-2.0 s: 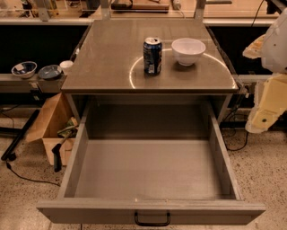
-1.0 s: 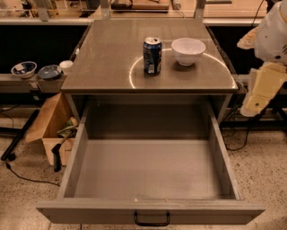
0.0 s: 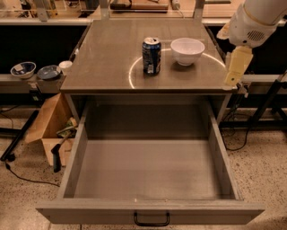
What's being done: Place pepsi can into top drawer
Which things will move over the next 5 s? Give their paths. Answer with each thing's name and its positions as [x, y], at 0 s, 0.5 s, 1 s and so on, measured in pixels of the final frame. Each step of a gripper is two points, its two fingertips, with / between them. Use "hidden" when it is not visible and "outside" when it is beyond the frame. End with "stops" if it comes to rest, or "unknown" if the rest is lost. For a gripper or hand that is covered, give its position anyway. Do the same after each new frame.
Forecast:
robot gripper with yellow fingers: [227, 87]/[218, 36] [226, 90]/[220, 39] [218, 87]/[214, 38] [206, 81]/[204, 34] [195, 76]/[194, 31] [187, 74]/[184, 32] [182, 74]/[178, 32] [179, 74]/[176, 33] [174, 73]/[172, 33] [169, 72]/[167, 31] [165, 71]/[163, 31]

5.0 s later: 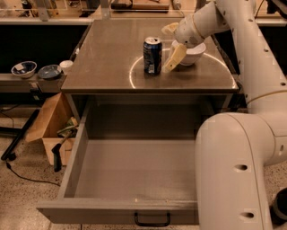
blue pepsi can: [152, 56] [152, 56] [152, 56] [152, 56] [150, 56] [150, 55] [152, 54] [156, 49] [159, 56] [162, 66] [163, 76]
robot gripper with yellow fingers: [165, 71]/[163, 31] [158, 71]/[155, 32] [152, 73]/[148, 34] [148, 68]/[146, 39] [146, 64]/[146, 42] [147, 62]/[147, 42] [148, 61]/[148, 40] [152, 57]/[152, 34] [155, 64]/[155, 40] [158, 74]/[158, 49] [159, 84]/[160, 59]

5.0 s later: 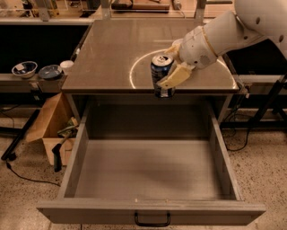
blue pepsi can: [163, 76] [163, 81] [166, 95] [170, 111] [171, 121] [169, 129] [167, 137] [167, 141] [168, 145] [168, 148] [168, 147]
robot gripper with yellow fingers: [159, 84]/[160, 59] [159, 89]/[160, 64] [163, 104]/[163, 78] [166, 120]/[167, 95] [166, 130]/[168, 106] [164, 137]/[166, 114] [162, 144]/[165, 122] [162, 147]/[165, 126] [162, 151]/[166, 130] [163, 153]/[167, 133] [163, 153]/[167, 133]

